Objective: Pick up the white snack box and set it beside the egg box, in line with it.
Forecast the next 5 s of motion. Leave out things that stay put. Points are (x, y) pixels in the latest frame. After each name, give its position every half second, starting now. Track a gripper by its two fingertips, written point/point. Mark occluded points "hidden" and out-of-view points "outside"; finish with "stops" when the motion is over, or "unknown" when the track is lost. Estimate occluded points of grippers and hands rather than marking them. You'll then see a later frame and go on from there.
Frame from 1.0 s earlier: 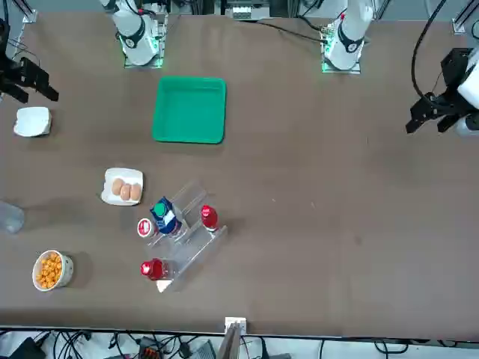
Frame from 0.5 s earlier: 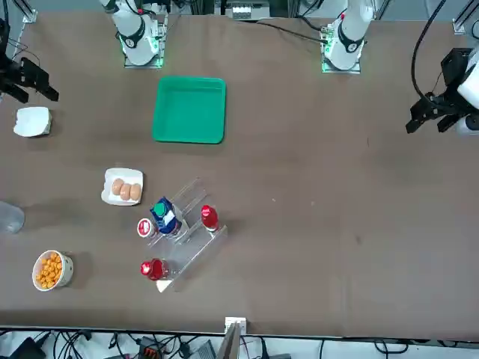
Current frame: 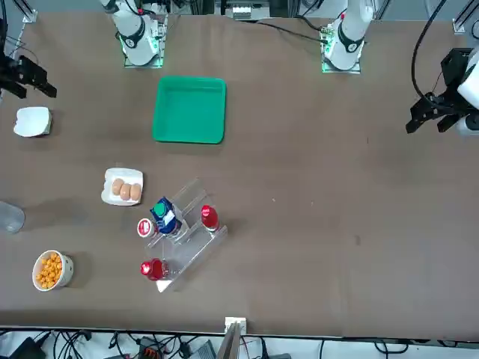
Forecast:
white snack box: (33, 121) (33, 121) (33, 121) (33, 121) (33, 121) (33, 121) (33, 125) (32, 140) (32, 155) (46, 176) (58, 182)
left gripper: (55, 95)/(24, 96) (35, 82)/(5, 79) (30, 95)/(4, 96) (49, 115)/(18, 122) (57, 123)/(27, 128) (57, 122)/(30, 122) (54, 128)/(31, 127) (50, 141)/(31, 140) (46, 153)/(32, 154) (62, 173)/(51, 175) (75, 181)/(64, 183)

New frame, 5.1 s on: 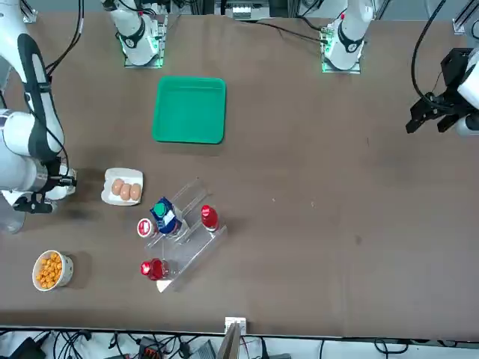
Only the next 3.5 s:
white snack box: (59, 182) (71, 182) (73, 183) stops
left gripper: (76, 181)/(66, 184) (88, 180)/(77, 183) (91, 182)/(80, 185) (93, 182)/(82, 185) (94, 182)/(82, 186) (91, 180)/(77, 183) (86, 176)/(68, 175) (83, 174)/(63, 171)

